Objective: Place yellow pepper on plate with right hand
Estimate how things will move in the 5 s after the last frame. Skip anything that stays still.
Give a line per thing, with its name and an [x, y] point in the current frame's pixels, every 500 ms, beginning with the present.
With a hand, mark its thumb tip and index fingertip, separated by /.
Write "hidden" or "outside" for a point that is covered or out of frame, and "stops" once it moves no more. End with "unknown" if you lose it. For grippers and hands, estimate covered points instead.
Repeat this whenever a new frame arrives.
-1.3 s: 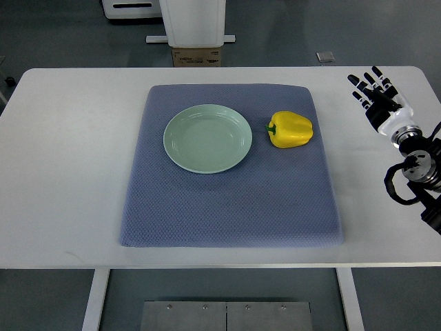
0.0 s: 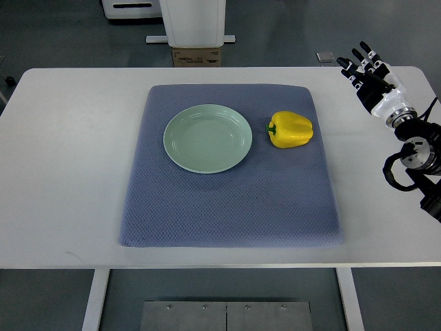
yellow bell pepper: [290, 130] [290, 130] [290, 130] [290, 130] [290, 130] [291, 129] [292, 128] [293, 127] [281, 119] [251, 107] [235, 101]
right robot hand: [338, 60]/[362, 43] [348, 58]/[379, 29] [308, 67]/[314, 36] [310, 111]/[309, 54] [298, 133]/[288, 86] [290, 145]/[276, 105] [287, 144]/[275, 108] [284, 143]/[275, 111] [272, 134]/[263, 102] [242, 123]/[233, 89] [226, 118]/[216, 83]

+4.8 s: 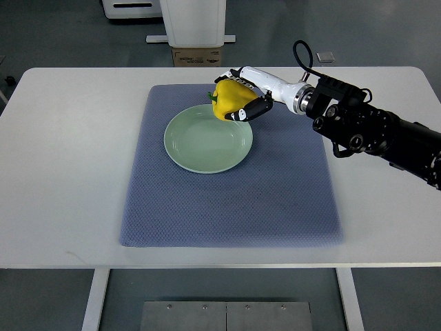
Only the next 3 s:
yellow bell pepper: [234, 100] [231, 109] [217, 126] [204, 137] [196, 142] stops
right robot hand: [225, 117]/[215, 81] [222, 126]/[211, 91] [209, 142]/[197, 108] [205, 144]/[195, 98] [208, 128]/[206, 67] [208, 79]/[231, 20] [267, 73]/[294, 36]

